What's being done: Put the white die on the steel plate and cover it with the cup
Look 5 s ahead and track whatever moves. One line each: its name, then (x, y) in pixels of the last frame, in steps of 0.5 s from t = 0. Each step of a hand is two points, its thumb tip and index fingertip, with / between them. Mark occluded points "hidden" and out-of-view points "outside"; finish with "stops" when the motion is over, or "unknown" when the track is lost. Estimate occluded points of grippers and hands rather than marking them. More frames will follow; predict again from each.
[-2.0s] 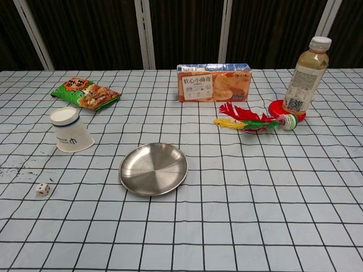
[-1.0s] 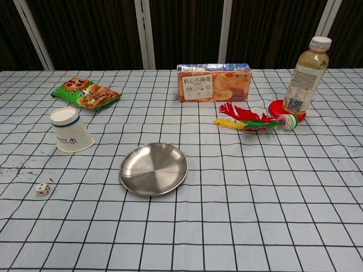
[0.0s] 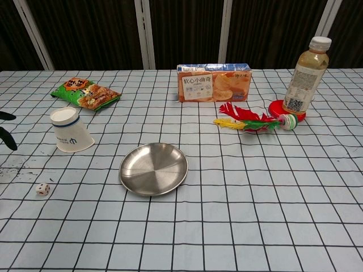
white die: (43, 189) (43, 189) (43, 189) (44, 189) (44, 189) (43, 189) (42, 189) (50, 178) (102, 163) (149, 160) (149, 166)
five-fingered robot hand: (0, 178)/(15, 149) (21, 190)/(34, 162) (34, 198)/(44, 174) (41, 201)/(50, 181) (43, 193)/(45, 181) (39, 196)/(43, 182) (42, 194)/(44, 182) (50, 182)/(50, 171) (102, 168)/(102, 155) (150, 164)/(151, 153) (150, 170)/(151, 159)

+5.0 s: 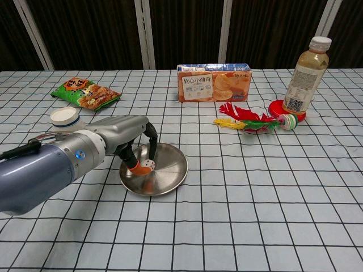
white paper cup: (71, 130) (71, 130) (71, 130) (71, 130) (71, 130) (71, 130) (71, 130) (71, 130) (71, 130) (69, 130) (71, 119)
five-fingered robot hand: (150, 170)/(151, 159) (149, 173)/(156, 158) (119, 149)/(136, 103) (43, 130)/(58, 81) (18, 122)/(33, 79) (45, 126)/(61, 88) (62, 131)/(76, 100) (68, 128)/(80, 105) (68, 129)/(79, 108) (67, 128)/(76, 108) (68, 117)/(77, 96)

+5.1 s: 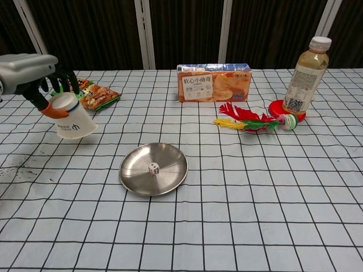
white paper cup: (71, 117) (101, 98) (138, 124) (150, 141) (158, 155) (156, 154) (153, 150) (156, 159) (150, 170) (144, 156) (151, 153)
round steel plate: (154, 169) (154, 169) (154, 169) (154, 169) (154, 169) (154, 169) (154, 170) (155, 173) (153, 178) (150, 176) (146, 172)
five-fingered robot hand: (68, 114)/(77, 94) (96, 94)/(110, 73) (136, 120)/(149, 98) (149, 139)/(162, 118) (158, 153)/(169, 133) (157, 154)/(169, 134) (153, 151)/(166, 131) (157, 159)/(170, 140) (149, 168)/(163, 149) (144, 155)/(157, 137) (152, 155)/(166, 136)

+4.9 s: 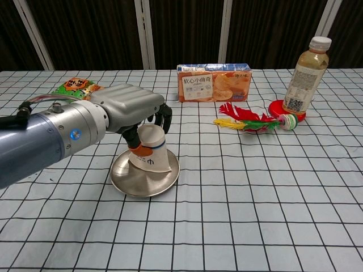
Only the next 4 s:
white paper cup: (150, 149) (155, 169) (139, 167) (143, 157) (151, 136) (106, 97) (55, 99) (63, 126) (64, 126)
round steel plate: (145, 171) (154, 178) (144, 180) (140, 179) stops
five-fingered robot hand: (152, 152)/(165, 133) (154, 169)/(170, 150) (138, 166)/(153, 148) (143, 159)/(157, 141) (149, 138)/(163, 118) (105, 98)/(116, 77) (50, 97)/(60, 79) (42, 116)/(56, 88) (37, 111)/(53, 45)

